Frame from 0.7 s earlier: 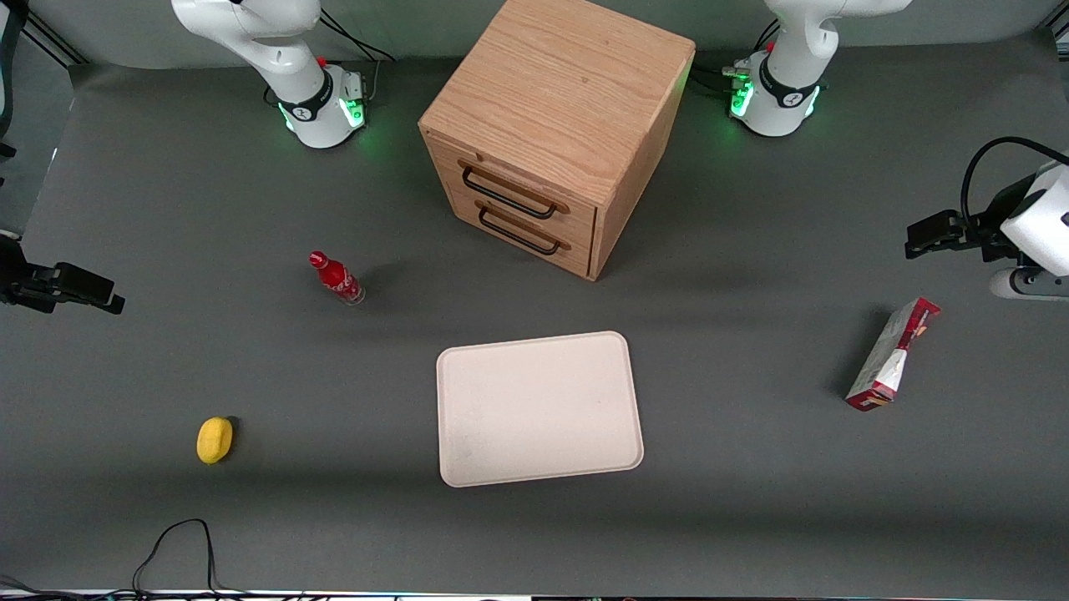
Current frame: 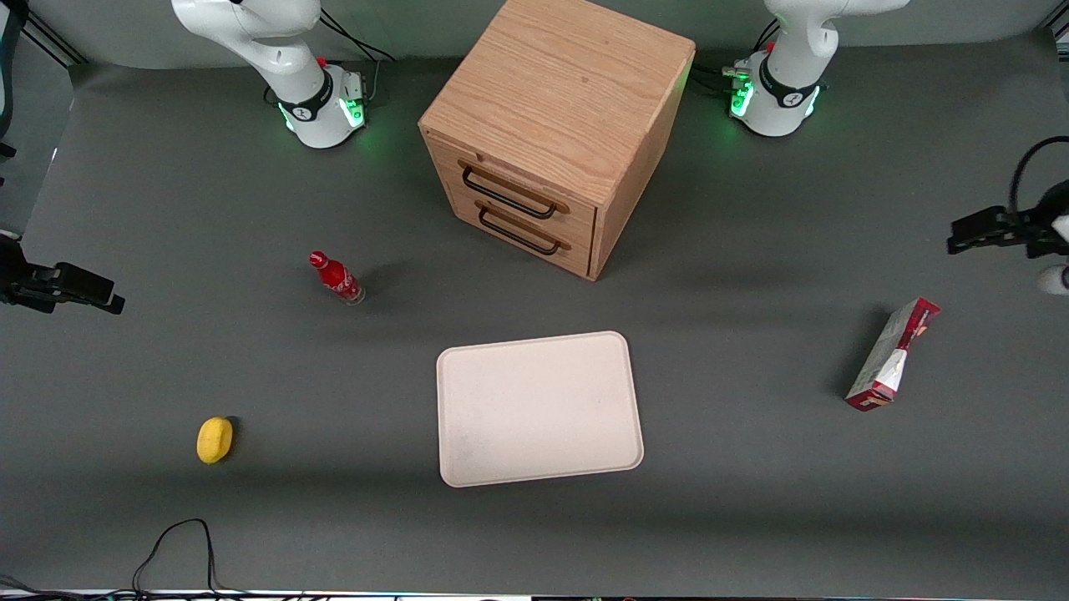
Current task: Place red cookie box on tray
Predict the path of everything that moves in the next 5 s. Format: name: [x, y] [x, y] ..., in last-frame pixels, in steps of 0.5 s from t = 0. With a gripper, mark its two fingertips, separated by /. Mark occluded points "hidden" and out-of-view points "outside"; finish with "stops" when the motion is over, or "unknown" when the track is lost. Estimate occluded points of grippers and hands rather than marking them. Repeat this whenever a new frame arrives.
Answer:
red cookie box: [892, 354] [892, 354] [892, 354] [892, 354] [892, 354] [892, 354] [892, 354] [892, 354] [897, 357] [975, 328] [1010, 309]
gripper: [950, 247]/[1024, 250] [998, 229]/[1067, 236] [987, 220]/[1046, 259] [949, 270]/[1001, 308] [896, 294]/[941, 326] [882, 311]/[925, 340] [882, 322]/[924, 350] [895, 339]/[912, 350] [902, 346]/[905, 347] [986, 323]/[988, 325] outside

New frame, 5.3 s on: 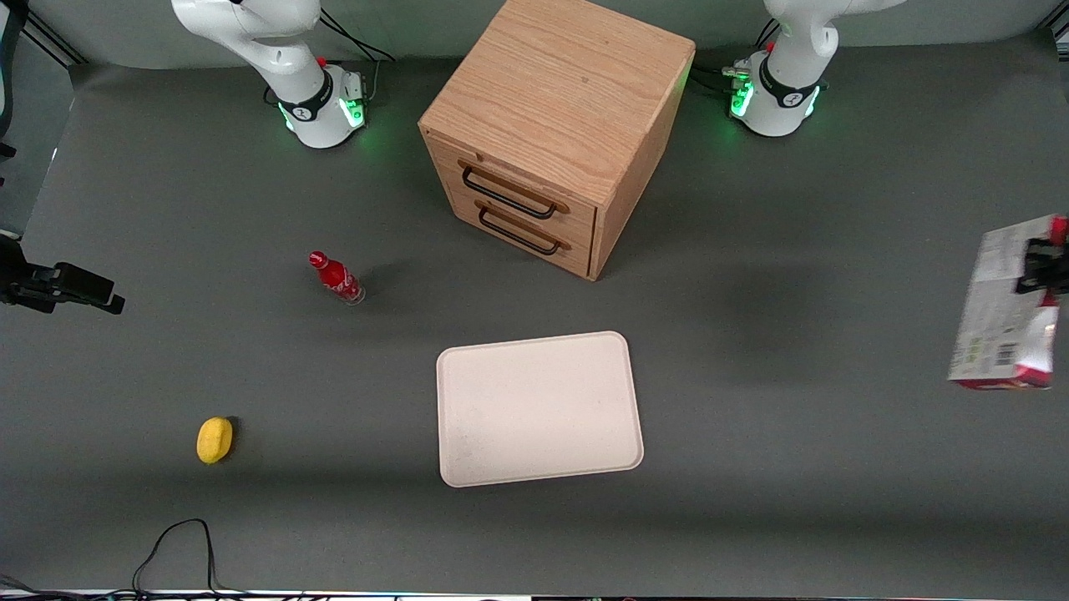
red cookie box: [1012, 302] [798, 312] [665, 332] [641, 362] [619, 385] stops
gripper: [1016, 287]/[1019, 288] [794, 297]/[797, 297] [651, 293]/[654, 293] [621, 343]/[623, 343] [609, 371]/[612, 371] [608, 376]/[610, 376] [597, 381]/[626, 379] [609, 344]/[666, 339] [706, 283]/[773, 277] [859, 290]/[928, 288] [901, 288]/[970, 285]

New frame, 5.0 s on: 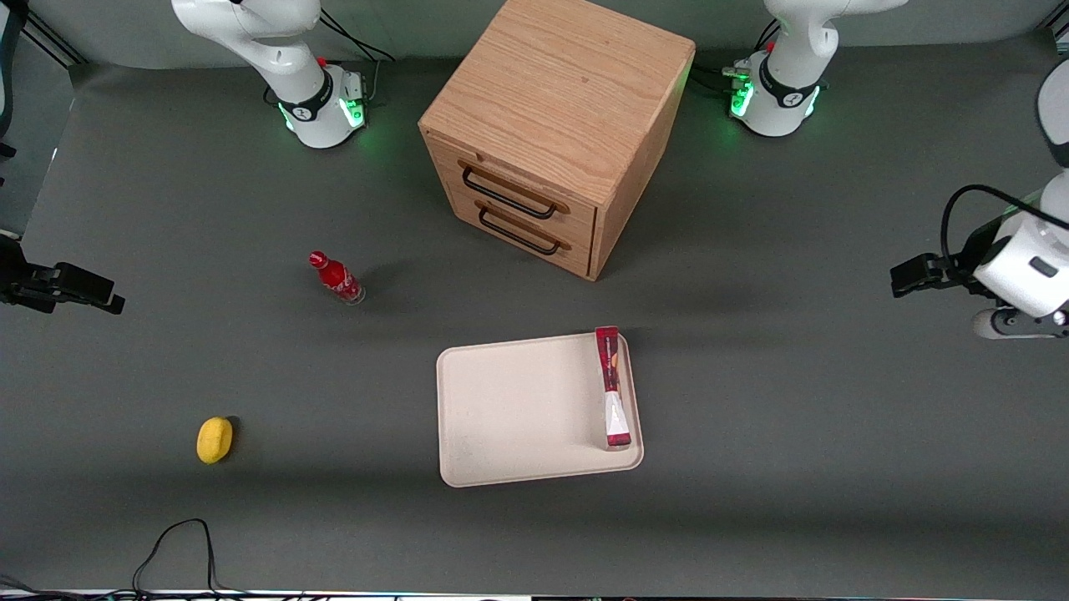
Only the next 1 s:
gripper: [897, 290]/[967, 287] [913, 275]/[984, 272] [904, 264]/[974, 262]

